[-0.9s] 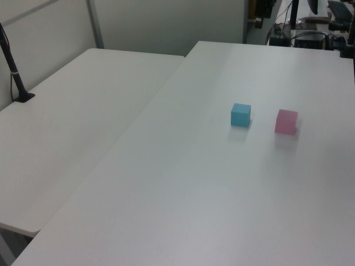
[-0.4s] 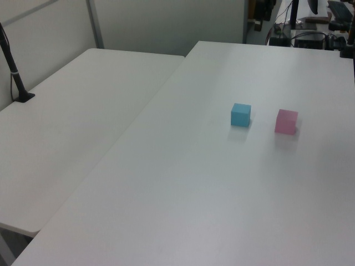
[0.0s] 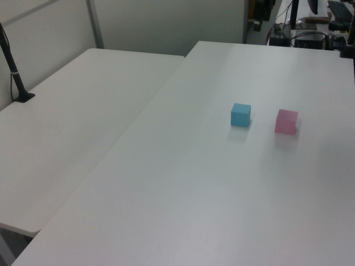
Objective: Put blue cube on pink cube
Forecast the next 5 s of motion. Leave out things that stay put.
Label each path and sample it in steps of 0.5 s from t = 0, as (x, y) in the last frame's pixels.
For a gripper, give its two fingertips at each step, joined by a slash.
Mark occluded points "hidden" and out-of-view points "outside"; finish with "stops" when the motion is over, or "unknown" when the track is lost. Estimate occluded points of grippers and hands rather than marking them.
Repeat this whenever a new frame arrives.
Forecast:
blue cube: (241, 115) (241, 115) (241, 115) (241, 115) (241, 115) (241, 115) (241, 115) (241, 115) (244, 106) (263, 87) (284, 87)
robot gripper: (257, 30)/(266, 20) (256, 30)/(266, 20) (256, 32)/(265, 21) (257, 31)/(266, 20) (257, 40)/(266, 29) (251, 73)/(259, 61) (242, 102)/(252, 89) (240, 116)/(248, 105) (243, 110)/(250, 100) (262, 91)/(268, 81) (285, 90)/(290, 80)

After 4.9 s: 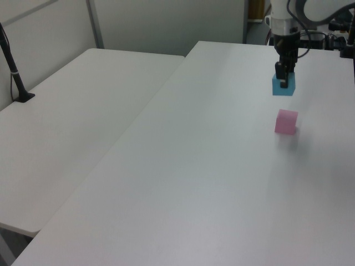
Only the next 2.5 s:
blue cube: (283, 84) (287, 102) (289, 107) stops
robot gripper: (284, 87)/(289, 77) (288, 105)/(293, 95) (289, 109)/(295, 97) (286, 99)/(295, 85) (275, 56)/(286, 43) (268, 23)/(276, 12)

